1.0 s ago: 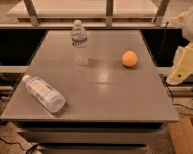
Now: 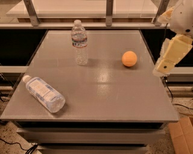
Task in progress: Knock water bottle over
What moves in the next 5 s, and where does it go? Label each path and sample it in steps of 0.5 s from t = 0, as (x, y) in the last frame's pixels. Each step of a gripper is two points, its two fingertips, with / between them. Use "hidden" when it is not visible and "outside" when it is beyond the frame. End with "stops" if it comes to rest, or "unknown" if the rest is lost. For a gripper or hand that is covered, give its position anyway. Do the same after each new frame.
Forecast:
robot gripper with yellow fingers: (157, 74)/(159, 20) (134, 68)/(139, 21) (117, 68)/(127, 30) (106, 68)/(120, 38) (101, 66)/(116, 38) (97, 64)/(112, 37) (93, 62)/(106, 35) (86, 64)/(97, 35) (80, 65)/(90, 35) (75, 61)/(85, 35) (69, 51)/(78, 36)

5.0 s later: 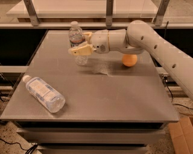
clear water bottle with red-edged label: (78, 45) (79, 42) (79, 40) (80, 38) (81, 40) (79, 46) (77, 53) (74, 60) (72, 65) (72, 67) (73, 68)
robot gripper with yellow fingers: (69, 51)/(78, 36) (71, 48)/(79, 34) (73, 45)/(80, 32) (75, 45)/(79, 30) (76, 48)/(77, 30) (77, 55)/(73, 37) (75, 63)/(70, 45) (74, 70)/(66, 53) (72, 75)/(64, 59) (73, 78)/(63, 61) (76, 80)/(62, 60)

